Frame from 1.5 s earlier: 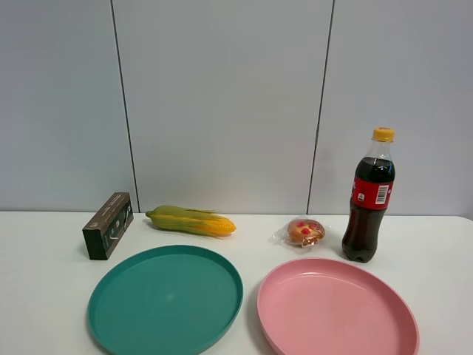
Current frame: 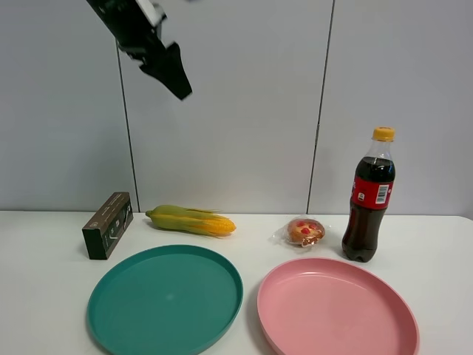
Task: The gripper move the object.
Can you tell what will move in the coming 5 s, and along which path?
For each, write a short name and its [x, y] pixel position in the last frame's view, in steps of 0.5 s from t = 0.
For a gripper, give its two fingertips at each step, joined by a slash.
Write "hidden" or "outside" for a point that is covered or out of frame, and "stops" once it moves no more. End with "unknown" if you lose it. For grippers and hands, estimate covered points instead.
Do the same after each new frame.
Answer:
corn cob with green husk: [191, 221] [191, 221] [191, 221] [191, 221] [191, 221] [190, 221] [191, 188] [221, 107] [288, 124] [309, 214] [328, 284]
black robot gripper: [186, 96]/[185, 93] [194, 204]/[194, 193] [197, 226]/[198, 212] [196, 233]/[198, 217] [194, 237]/[197, 220] [193, 238]/[196, 222] [198, 202]/[199, 191] [236, 122]/[233, 114] [306, 142]/[299, 133] [323, 236]/[316, 222] [340, 308]/[333, 290]

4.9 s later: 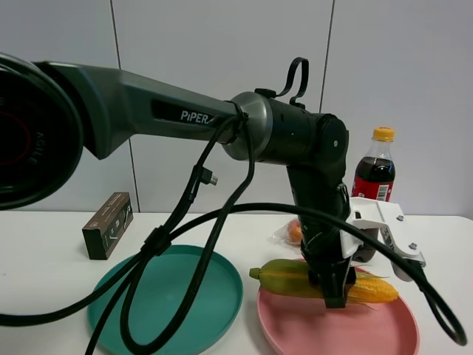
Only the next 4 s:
corn cob with green husk: [325, 283] [331, 287] [329, 294] stops
black robot gripper: [336, 307]/[330, 289] [344, 310]/[337, 292] [339, 321]/[331, 292] [315, 192]/[307, 182] outside outside outside outside outside

